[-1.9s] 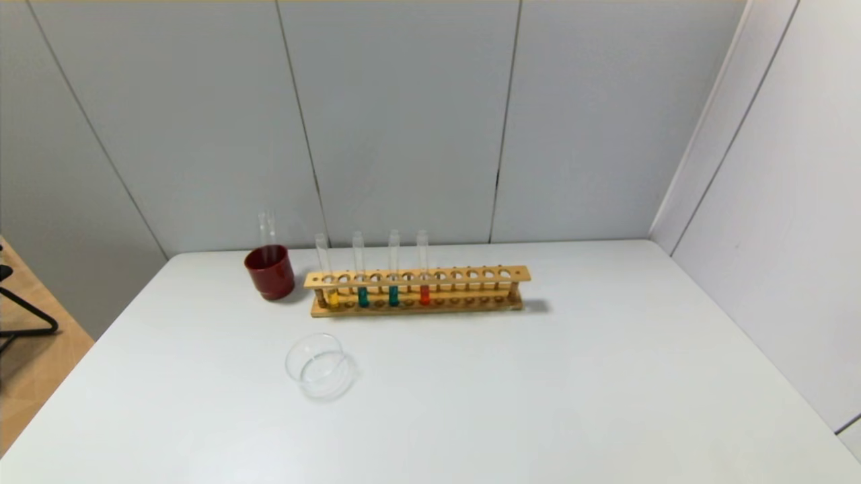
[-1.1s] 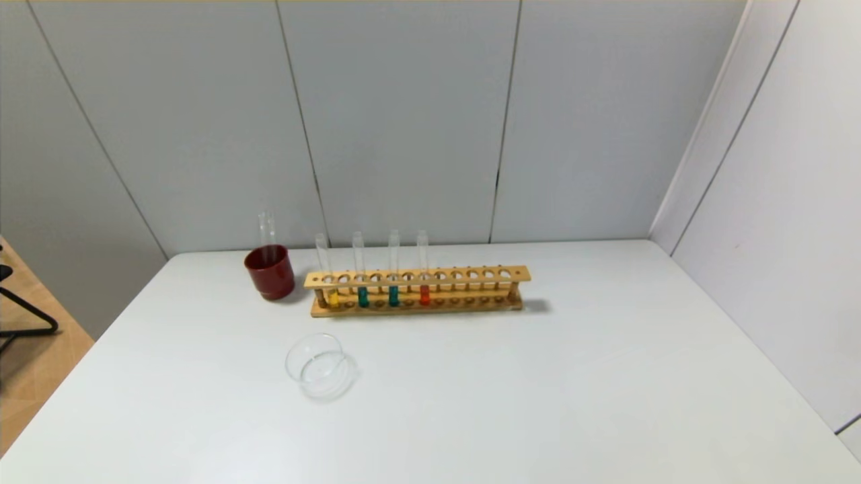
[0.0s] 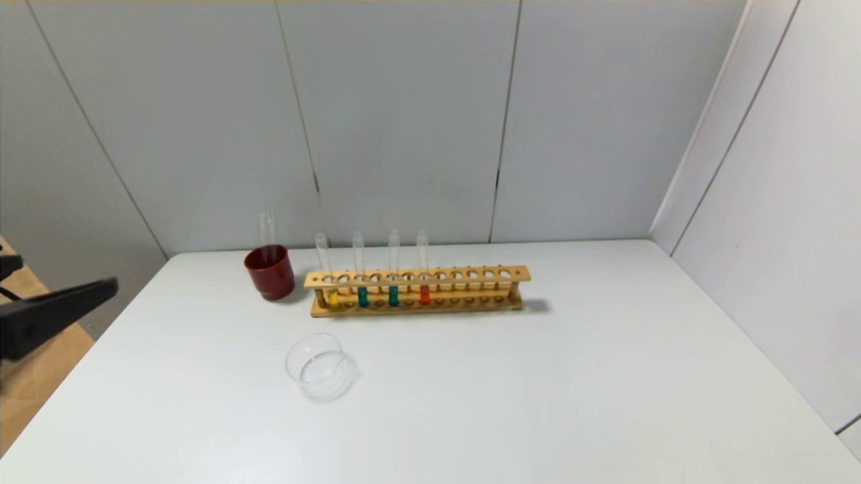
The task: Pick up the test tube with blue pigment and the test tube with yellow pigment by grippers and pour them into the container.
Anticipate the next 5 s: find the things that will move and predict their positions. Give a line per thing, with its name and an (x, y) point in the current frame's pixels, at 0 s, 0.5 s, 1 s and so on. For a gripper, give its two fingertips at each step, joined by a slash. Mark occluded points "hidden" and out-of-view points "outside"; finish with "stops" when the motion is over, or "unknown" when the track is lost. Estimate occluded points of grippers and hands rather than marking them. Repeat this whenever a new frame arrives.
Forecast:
test tube with yellow pigment: (327, 270) (327, 270) (327, 270) (327, 270) (327, 270) (327, 270) (327, 270) (326, 270) (325, 263) (310, 216) (270, 171)
robot's left gripper: (11, 264)/(102, 280) (134, 224)/(204, 231) (213, 240)/(270, 246) (260, 256)/(311, 262) (282, 257)/(330, 264) (293, 254)/(338, 259) (298, 254)/(341, 259) (313, 255)/(336, 258) (329, 255)/(335, 256) (316, 207)/(324, 208) (274, 150)/(284, 151)

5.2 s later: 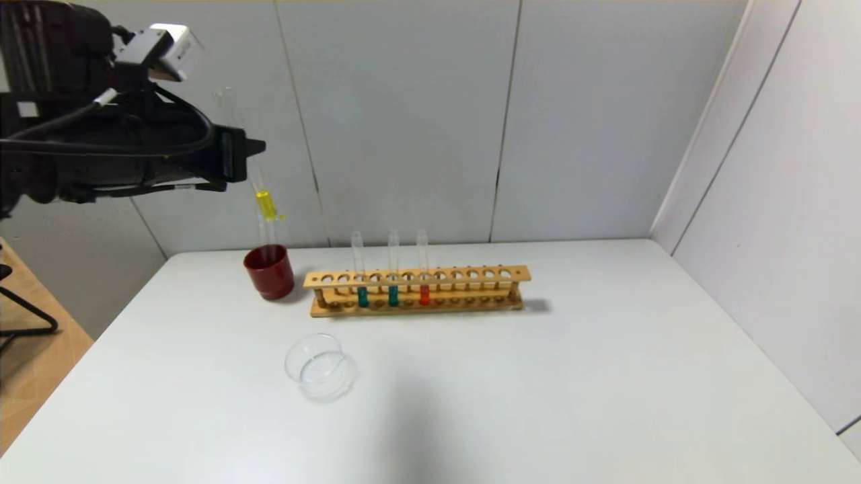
test tube with yellow pigment: (249, 156) (180, 182) (154, 263) (158, 269) (166, 263) (175, 259) (185, 264) (189, 274) (193, 283) (201, 290) (214, 295)
robot's left gripper: (250, 135)/(261, 137) (185, 151)/(198, 155) (158, 235)/(170, 244) (179, 283)/(189, 293) (176, 255)/(185, 265) (190, 229)/(198, 239) (205, 241)/(213, 252) (209, 257)/(215, 268) (208, 267)/(213, 278) (213, 281)/(217, 292) (223, 292)/(225, 303)

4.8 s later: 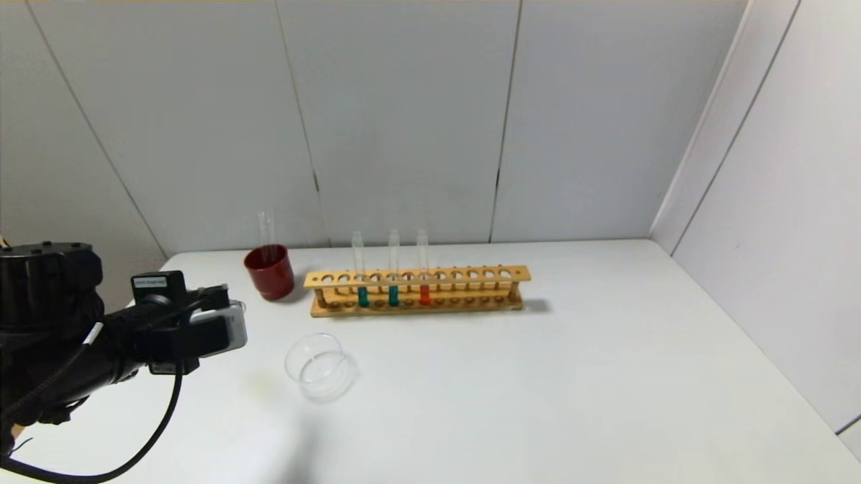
test tube with yellow pigment: (209, 294) (222, 295) (237, 290) (246, 286) (246, 286) (242, 288) (235, 292) (234, 293) (239, 293) (247, 290) (249, 287)
robot's left gripper: (219, 288)/(222, 300) (228, 294)/(229, 305) (239, 286)/(239, 296) (258, 277)/(259, 287) (257, 284)/(257, 293) (253, 282)/(252, 291) (246, 288)/(245, 297) (246, 287)/(245, 297) (252, 291)/(251, 300) (257, 286)/(255, 295) (261, 283)/(258, 291)

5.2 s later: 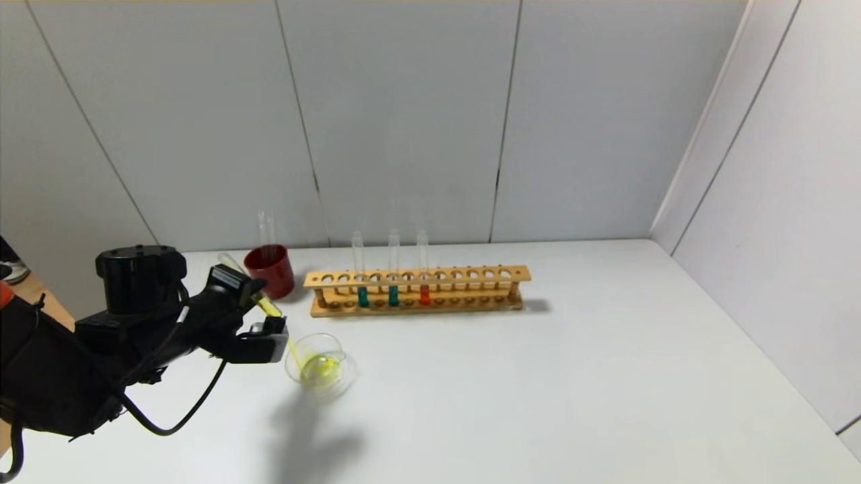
test tube with yellow pigment: (250, 286) (254, 284) (258, 282) (260, 279) (258, 273) (255, 265) (253, 261) (249, 256) (246, 257) (241, 253) (234, 239)
robot's left gripper: (262, 283)/(259, 291) (266, 281)/(264, 290) (271, 276)/(268, 284) (272, 274)/(268, 282) (269, 265)/(266, 273) (267, 263)/(263, 270) (265, 254)/(261, 261) (263, 258)/(259, 265) (261, 257)/(256, 264) (250, 269)/(246, 276) (224, 253)/(227, 263)

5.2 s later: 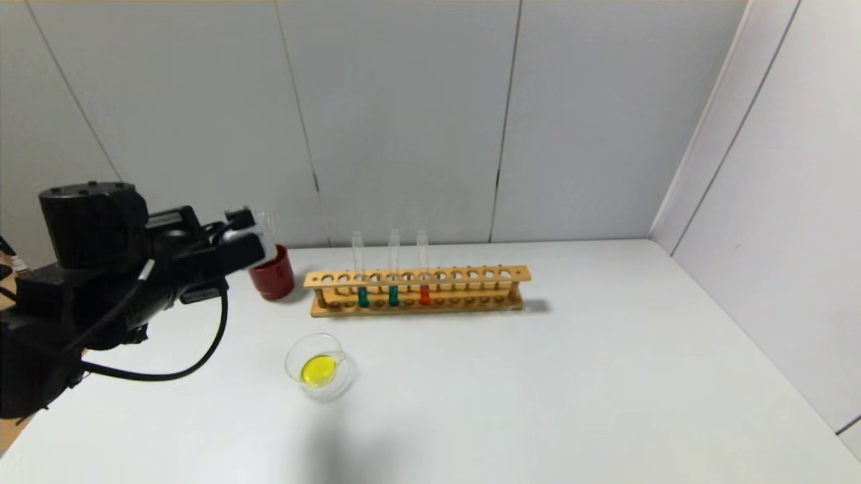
test tube with yellow pigment: (231, 234) (199, 208) (178, 186) (191, 183) (218, 195) (233, 212) (247, 231) (258, 245) (262, 250) stops
robot's left gripper: (217, 221)/(222, 231) (176, 164)/(188, 171) (173, 166)/(185, 167) (187, 165)/(197, 165) (216, 178)/(225, 177) (228, 199)/(236, 199) (239, 212)/(247, 211) (242, 219)/(254, 218) (222, 210)/(266, 208) (180, 170)/(239, 168) (149, 176)/(219, 176)

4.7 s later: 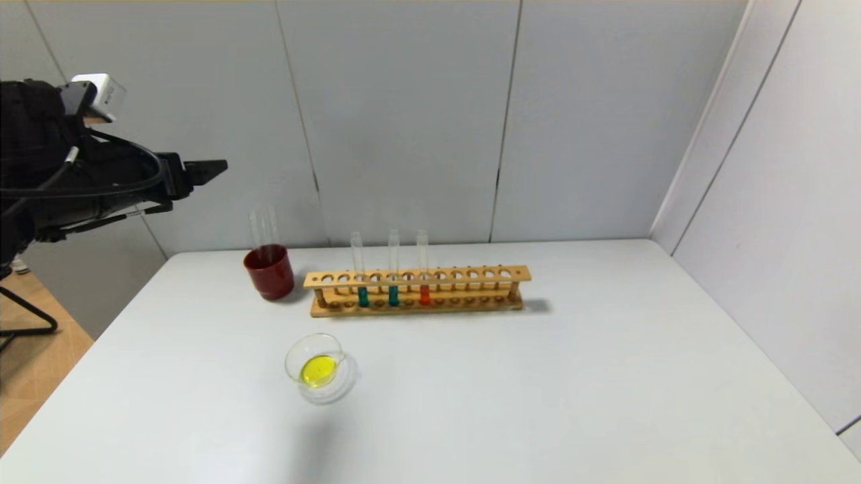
robot's left gripper: (153, 159)/(218, 158) (160, 200)/(230, 204) (186, 218)/(254, 226) (234, 218)/(296, 229) (290, 237)/(343, 252) (312, 253)/(361, 268) (325, 253)/(371, 267) (332, 253)/(375, 266) (353, 260)/(368, 264) (359, 261)/(366, 263) (355, 240)/(361, 242)

